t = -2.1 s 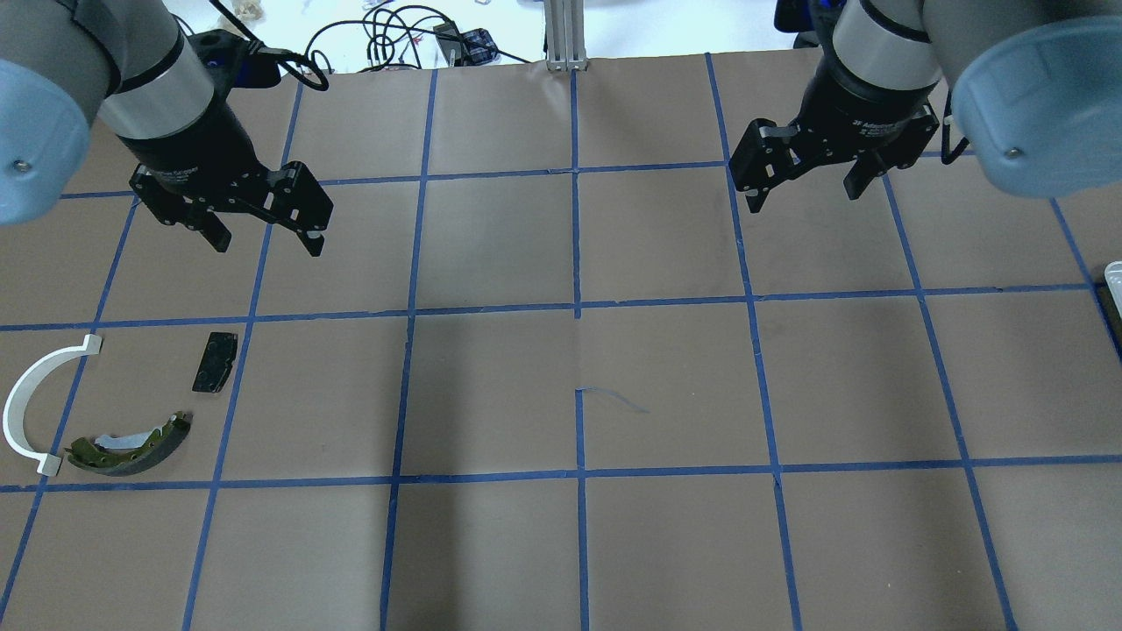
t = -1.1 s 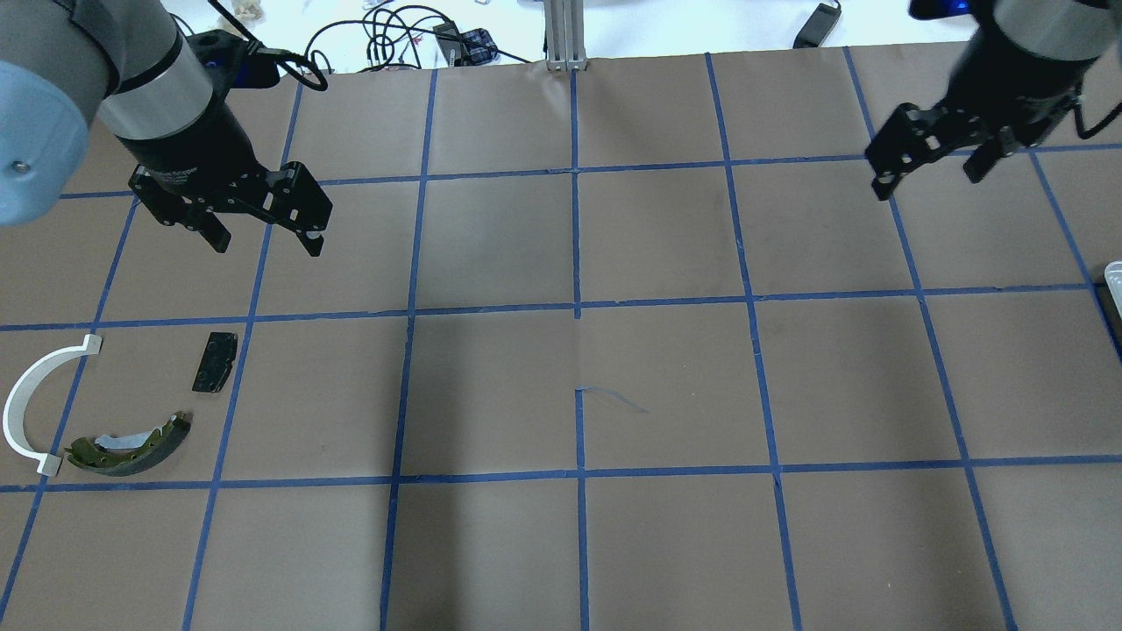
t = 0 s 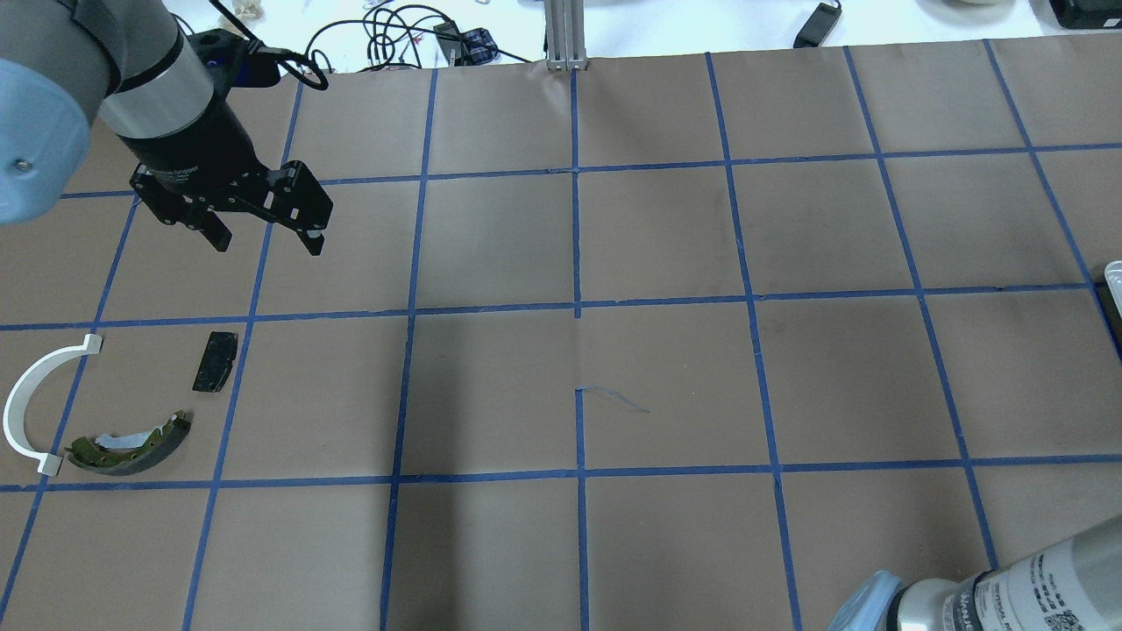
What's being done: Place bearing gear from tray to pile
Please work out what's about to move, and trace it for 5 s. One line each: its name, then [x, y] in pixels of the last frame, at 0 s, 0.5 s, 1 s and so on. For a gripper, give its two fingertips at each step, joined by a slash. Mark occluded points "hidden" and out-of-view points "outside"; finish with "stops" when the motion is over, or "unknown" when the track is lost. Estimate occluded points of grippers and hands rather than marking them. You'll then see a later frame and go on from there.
small black bearing gear: hidden hidden hidden hidden hidden hidden hidden hidden hidden [682, 255] [568, 294]
robot's right gripper: outside outside outside outside outside outside outside [1040, 232]/[1060, 230] [826, 222]/[844, 221] [680, 257]/[698, 257] [568, 300]/[585, 300]

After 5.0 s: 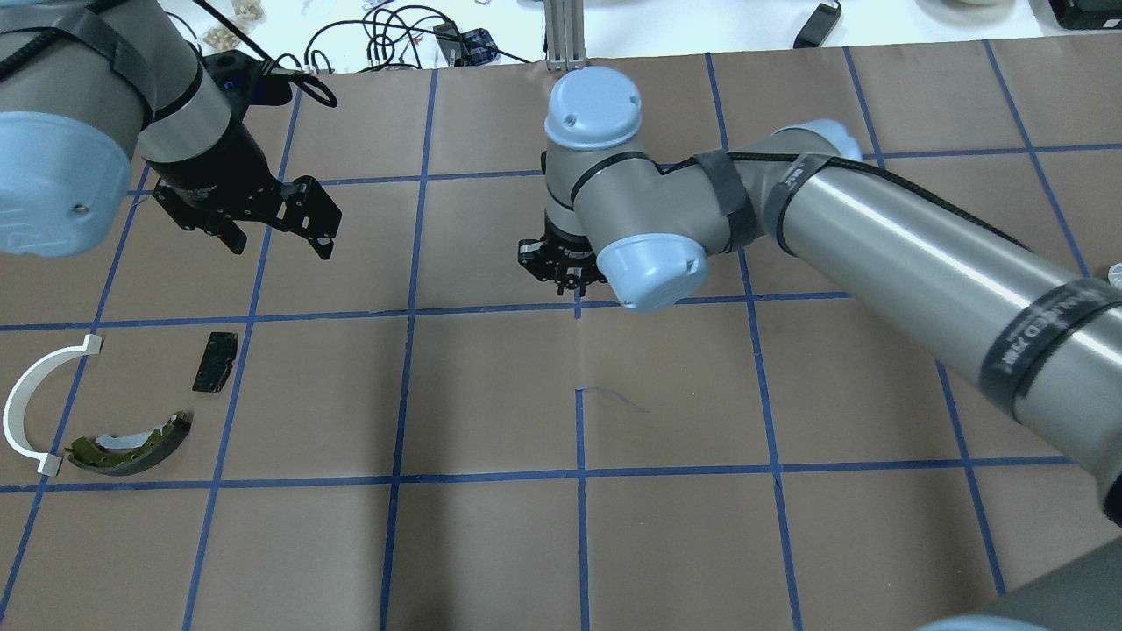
small black bearing gear: [570, 291] [554, 321] [552, 324] [552, 324] [552, 324] [552, 324] [552, 324] [544, 315] [522, 293] [473, 275] [309, 273]
robot's left gripper: [247, 248]/[327, 253] [250, 252]/[328, 257] [275, 259]/[351, 262] [390, 267]/[460, 272] [482, 291]/[545, 299] [509, 310]/[568, 320] [519, 318]/[568, 328] [533, 325]/[559, 330] [541, 323]/[556, 326] [476, 261]/[492, 262] [299, 236]/[315, 236]
robot's right gripper: [575, 294]/[592, 295] [526, 323]/[566, 326] [654, 233]/[723, 231] [932, 187]/[1011, 192] [1119, 222]/outside outside outside outside outside outside outside

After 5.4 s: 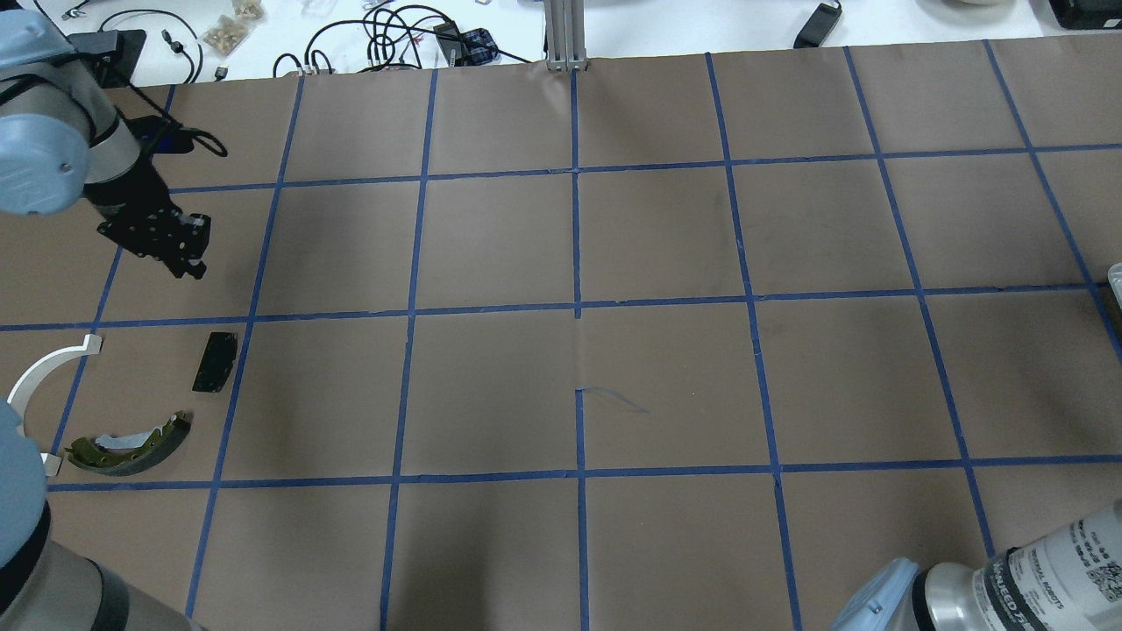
small black bearing gear: [189, 272] [154, 329] [164, 355] [161, 368] [157, 374] [156, 375] [156, 375] [156, 375] [156, 375] [156, 375] hidden
small black bearing gear: hidden hidden hidden [1006, 251] [783, 305] [630, 339] [550, 356] [538, 359] stops
robot's left gripper: [188, 272]/[203, 272] [141, 330]/[156, 330] [162, 360]/[177, 361] [157, 367]/[172, 367] [144, 376]/[162, 376] [119, 355]/[175, 356] [138, 288]/[200, 293] [198, 248]/[262, 246] [318, 241]/[383, 237] [436, 257]/[501, 256] [489, 292]/[552, 293]
robot's right gripper: outside outside outside [1012, 243]/[1031, 243] [786, 300]/[805, 302] [618, 347]/[634, 347] [554, 361]/[570, 360] [552, 320]/[607, 318] [659, 243]/[731, 242] [712, 174]/[800, 176] [744, 178]/[834, 173]

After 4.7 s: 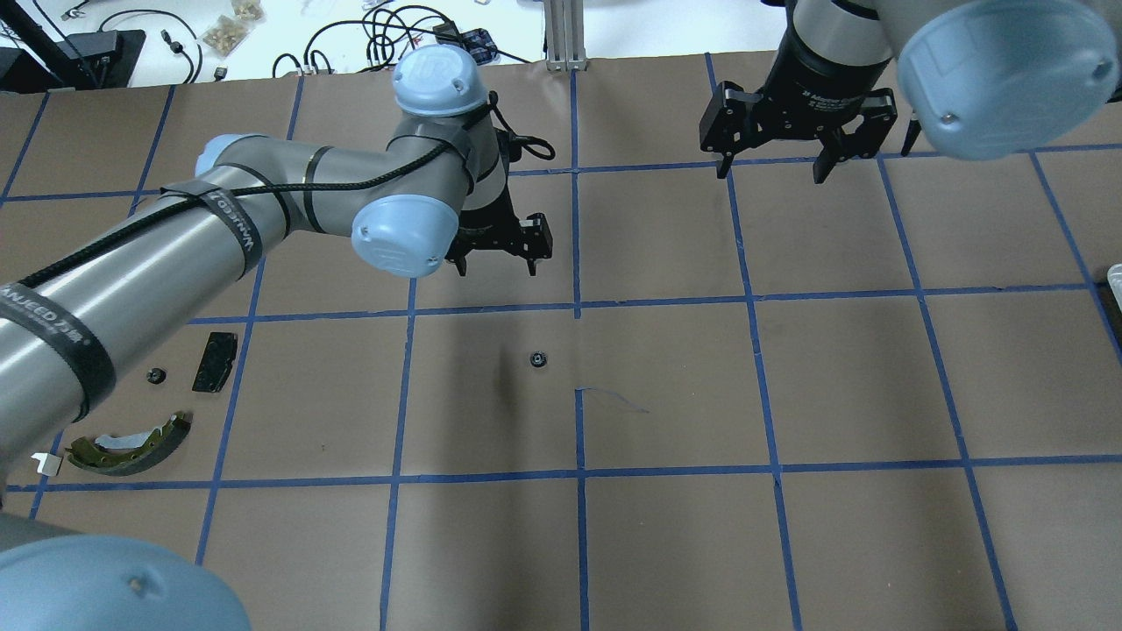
small black bearing gear: [538, 359] [538, 359] [538, 359] [538, 359] [538, 359] [538, 359] [484, 331] [382, 286] [270, 284] [151, 315] [112, 339]
robot's left gripper: [464, 270]/[528, 269] [493, 305]/[555, 307] [503, 330]/[557, 332] [506, 349]/[560, 352] [516, 359]/[553, 361] [529, 360]/[544, 361] [512, 340]/[527, 340] [404, 282]/[420, 281] [232, 274]/[247, 274] [114, 313]/[128, 313] [106, 350]/[119, 351]
robot's right gripper: [726, 175]/[815, 176] [754, 169]/[845, 162] [784, 167]/[879, 164] [787, 177]/[882, 176] stops

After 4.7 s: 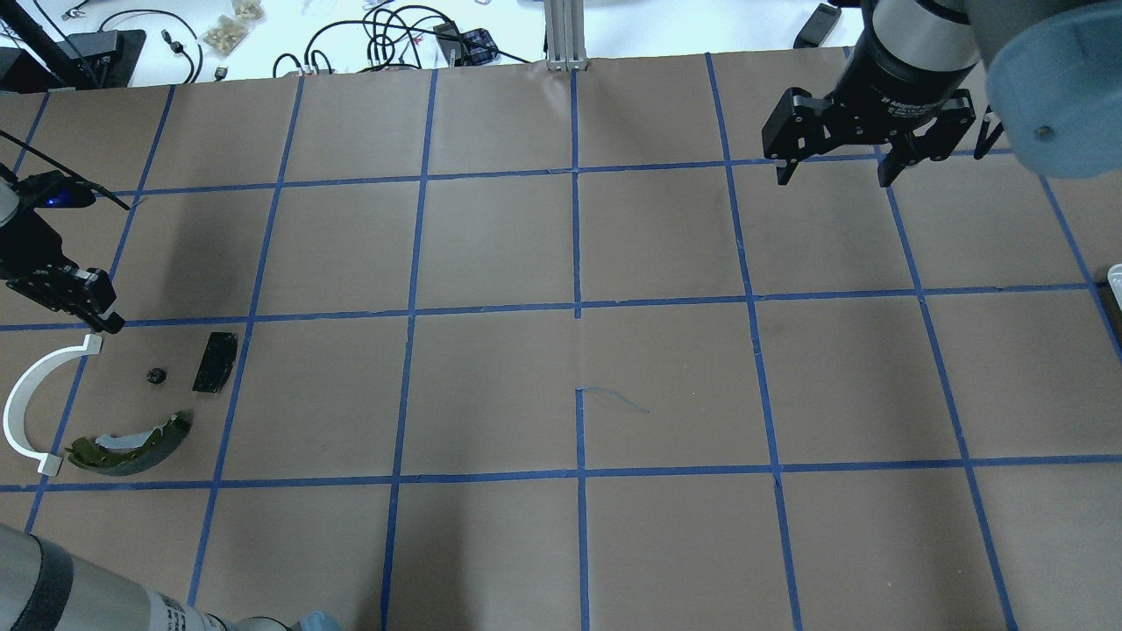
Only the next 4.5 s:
small black bearing gear: [109, 326] [114, 347] [120, 367] [129, 380] stops
robot's left gripper: [104, 327]/[117, 327] [107, 364]/[120, 365] [113, 376]/[126, 377] [118, 379]/[130, 380] [110, 377]/[137, 379] [102, 324]/[146, 328] [124, 228]/[189, 228] [200, 192]/[274, 192] [279, 205]/[359, 207] [274, 242]/[357, 248]

